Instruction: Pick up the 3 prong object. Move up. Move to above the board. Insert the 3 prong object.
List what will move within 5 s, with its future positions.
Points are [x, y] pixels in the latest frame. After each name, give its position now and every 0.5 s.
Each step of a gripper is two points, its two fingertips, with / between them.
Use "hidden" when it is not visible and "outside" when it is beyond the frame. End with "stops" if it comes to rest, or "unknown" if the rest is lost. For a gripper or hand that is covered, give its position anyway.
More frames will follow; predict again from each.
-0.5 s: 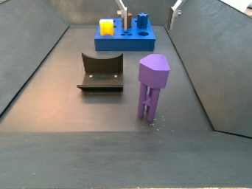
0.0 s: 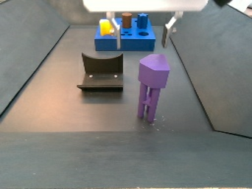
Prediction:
purple three-prong object: [152, 84] [152, 84] [152, 84] [159, 84] [158, 84] [161, 74] [173, 52] [185, 25] [171, 13] [157, 1] [149, 1]
gripper: [122, 47]/[161, 47] [133, 66]/[173, 63] [137, 74]/[178, 70] [150, 74]/[169, 72] [149, 74]/[168, 71] [149, 61]/[169, 59] [164, 36]/[187, 34] outside outside outside outside

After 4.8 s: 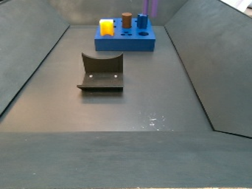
purple three-prong object: [151, 1] [146, 1] [141, 0] [136, 0] [135, 0] [133, 0] [133, 1] [130, 1] [128, 3] [129, 5] [129, 7]

